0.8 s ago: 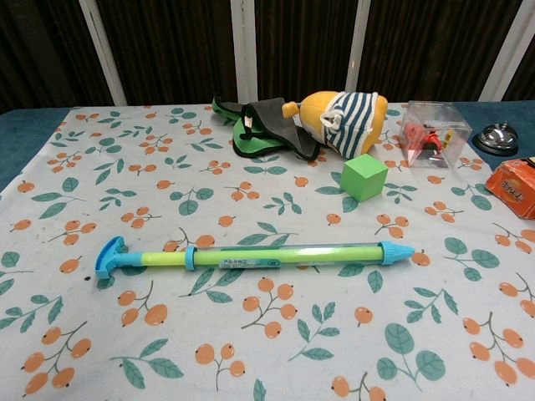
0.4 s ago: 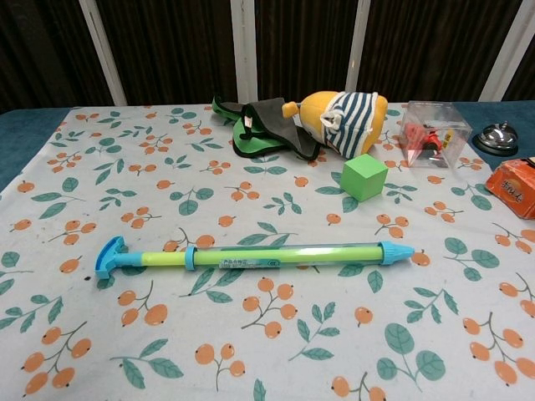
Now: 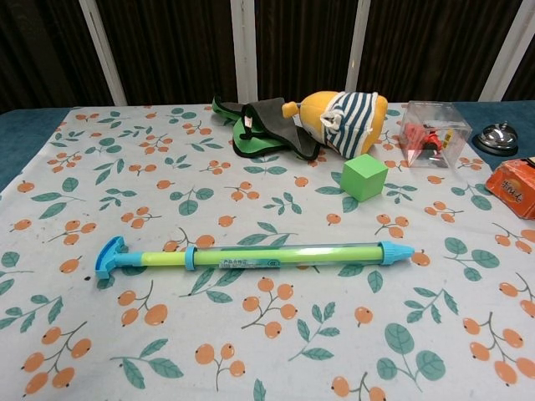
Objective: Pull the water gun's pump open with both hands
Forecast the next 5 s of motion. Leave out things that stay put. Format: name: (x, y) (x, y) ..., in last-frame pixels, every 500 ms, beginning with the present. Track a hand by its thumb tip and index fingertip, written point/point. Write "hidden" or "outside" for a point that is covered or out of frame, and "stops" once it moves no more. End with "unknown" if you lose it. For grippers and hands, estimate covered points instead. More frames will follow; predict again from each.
blue and green water gun: (255, 256) (255, 256) (255, 256) (255, 256) (256, 259) (257, 260) (263, 256) (270, 252) (271, 249) (263, 246) (260, 244)
left robot hand: outside outside (109, 265)/(115, 238) (130, 263)/(135, 241) (143, 265)/(146, 247) (134, 268)/(137, 251) (138, 264)/(141, 247) (146, 257)/(147, 240) (148, 253)/(147, 236) (142, 247)/(140, 231) (139, 246)/(137, 231)
right robot hand: outside outside outside outside outside outside outside (530, 239)/(495, 177) (461, 253)/(435, 202) (398, 261)/(382, 222) (405, 273)/(395, 241)

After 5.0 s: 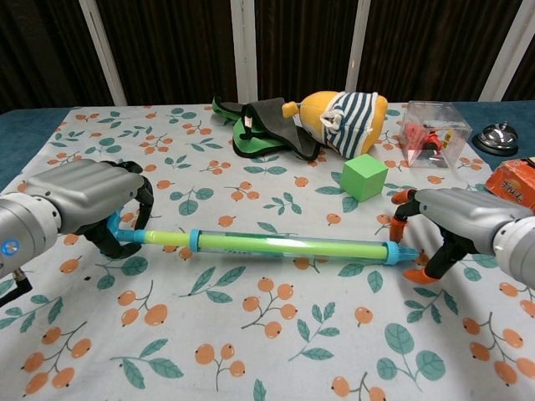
blue and green water gun: (260, 244) (262, 247) (262, 250) (266, 247) (272, 243) (273, 234) (274, 226) (273, 220) (271, 216) (274, 215) (278, 228)
left robot hand: (139, 246)/(137, 231) (140, 247)/(139, 231) (141, 247)/(140, 231) (141, 247)/(140, 231) (140, 247)/(138, 231) (112, 239)/(109, 223) (89, 233)/(84, 216) (70, 230)/(64, 214) (49, 227)/(44, 212) (45, 226)/(40, 211) (31, 251)/(60, 195)
right robot hand: (405, 273)/(395, 241) (392, 275)/(386, 246) (380, 277)/(377, 252) (389, 269)/(387, 246) (403, 261)/(401, 238) (432, 252)/(431, 229) (456, 243)/(455, 221) (477, 233)/(474, 211) (496, 230)/(492, 208) (506, 226)/(504, 203) (524, 234)/(512, 176)

